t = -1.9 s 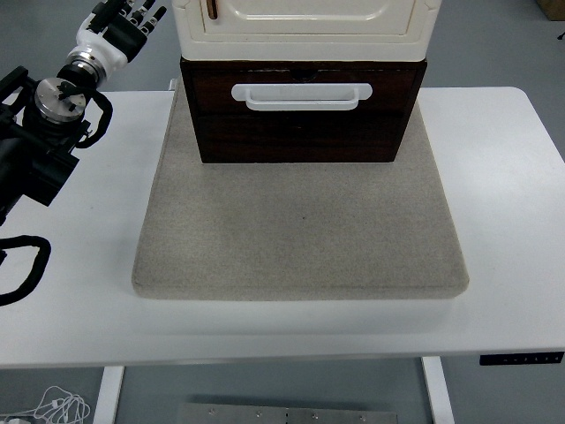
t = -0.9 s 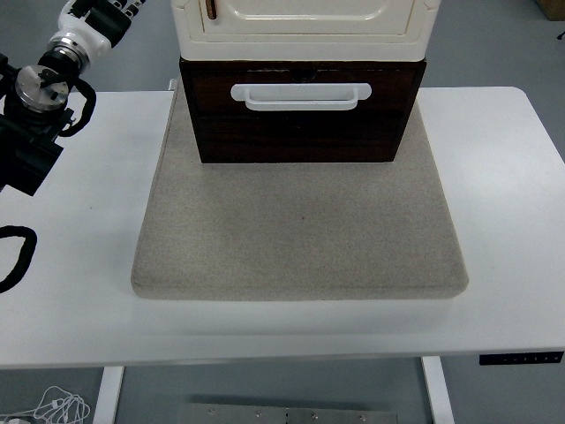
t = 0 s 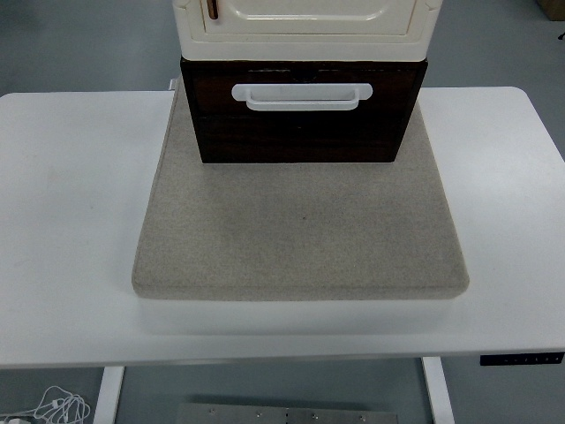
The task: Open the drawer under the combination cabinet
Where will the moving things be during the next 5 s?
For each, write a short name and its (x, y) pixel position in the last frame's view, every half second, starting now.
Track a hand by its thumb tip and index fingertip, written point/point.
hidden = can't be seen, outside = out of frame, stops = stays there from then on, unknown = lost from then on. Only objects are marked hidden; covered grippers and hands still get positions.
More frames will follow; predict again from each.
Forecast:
black and white robot hand: outside outside outside outside (252, 126)/(318, 56) (273, 140)/(320, 80) (288, 143)/(324, 84) (291, 141)/(319, 81) (298, 149)/(326, 94) (302, 153)/(331, 96) (301, 154)/(331, 97)

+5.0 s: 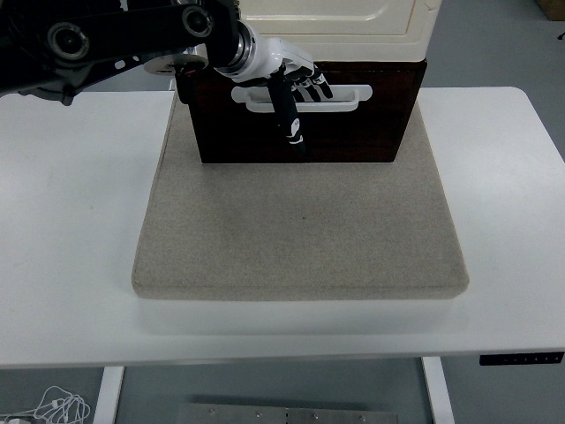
dark wooden drawer with white handle: (303, 93) (303, 93) (303, 93) (304, 96) (305, 101) (306, 106) (307, 111) (309, 116) (310, 121) stops
black and white robot hand: (301, 154)/(331, 97) (298, 150)/(327, 95) (297, 157)/(327, 101) (297, 162)/(329, 108) (296, 167)/(333, 115) (294, 173)/(335, 123) (292, 180)/(338, 132) (290, 189)/(340, 142) (289, 197)/(342, 149) (306, 181)/(368, 127) (404, 104)/(493, 19)

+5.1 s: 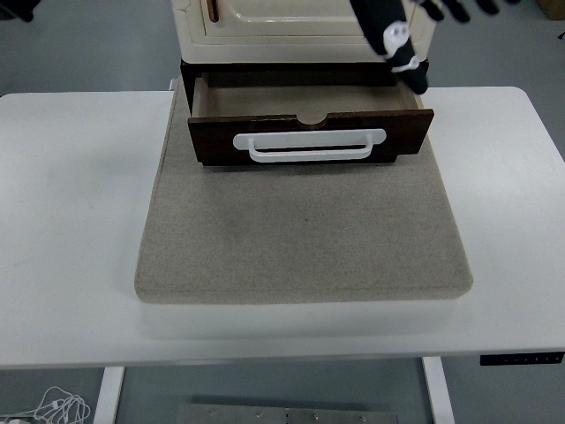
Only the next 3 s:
black and white robot hand: (421, 91)/(515, 1) outside outside outside outside (93, 0)/(117, 0) (103, 0)/(124, 0)

